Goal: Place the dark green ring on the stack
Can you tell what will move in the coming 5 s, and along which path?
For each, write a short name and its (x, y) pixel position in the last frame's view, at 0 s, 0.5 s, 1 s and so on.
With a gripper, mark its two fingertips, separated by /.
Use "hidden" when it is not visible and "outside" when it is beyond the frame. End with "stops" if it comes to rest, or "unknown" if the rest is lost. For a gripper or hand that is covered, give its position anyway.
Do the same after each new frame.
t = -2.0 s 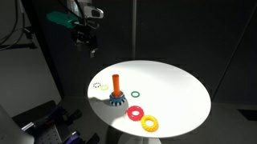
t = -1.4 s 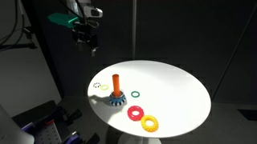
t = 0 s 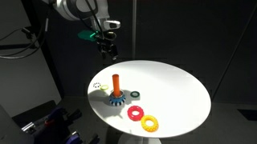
gripper: (113, 64)/(105, 60) (121, 68)/(113, 64) (127, 74)/(120, 69) (129, 80)/(122, 75) (129, 80)/(123, 75) (131, 79)/(125, 74) (132, 84)/(126, 79) (134, 88)/(128, 83) (136, 92)/(130, 86) (137, 92)/(131, 87) (139, 93)/(132, 87)

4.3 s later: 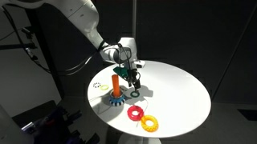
dark green ring: (135, 94) (135, 94) (135, 94) (135, 94) (135, 94) (135, 95) (136, 95) (138, 97) (139, 97) (140, 92) (138, 86)
gripper: (137, 93)/(131, 87) (138, 92)/(132, 87) (139, 94)/(132, 88) (139, 95)/(133, 89) (139, 96)/(133, 91) (139, 98)/(133, 92) (139, 97)/(134, 93) (138, 96)/(136, 94) (138, 95)/(137, 94) (139, 92)/(138, 91) (139, 84)/(138, 83)

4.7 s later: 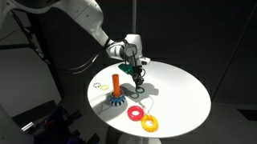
dark green ring: (140, 90) (137, 84) (135, 78) (132, 72) (127, 71) (121, 72) (118, 74) stops
gripper: (139, 89)/(138, 88) (140, 81)/(138, 80) (136, 76)/(135, 75) (130, 71)/(129, 71) (125, 71)/(123, 70) (118, 72)/(117, 72) (114, 74)/(113, 73) stops

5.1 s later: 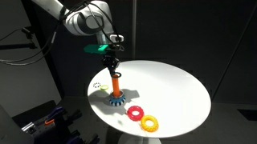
gripper: (114, 75)/(112, 75) (113, 75)/(111, 75) (115, 76)/(109, 74) (117, 75)/(106, 72) (117, 75)/(106, 72) (117, 75)/(106, 72) (117, 75)/(106, 73) (116, 75)/(106, 72) (116, 75)/(105, 72) stops

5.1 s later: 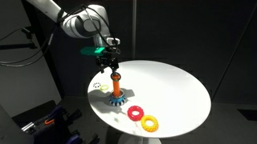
gripper: (114, 76)/(103, 73) (113, 76)/(103, 73) (113, 76)/(102, 73) (112, 76)/(101, 74) (111, 76)/(100, 73) (110, 75)/(100, 73) (110, 75)/(100, 72) (112, 73)/(102, 71) (115, 72)/(106, 69) (119, 72)/(110, 69) (120, 73)/(111, 70)

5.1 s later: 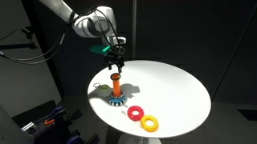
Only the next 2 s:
dark green ring: (116, 77) (116, 87) (116, 92) stops
gripper: (120, 73)/(111, 70) (121, 73)/(112, 71) (121, 73)/(112, 70) (118, 71)/(109, 69) (114, 67)/(105, 65)

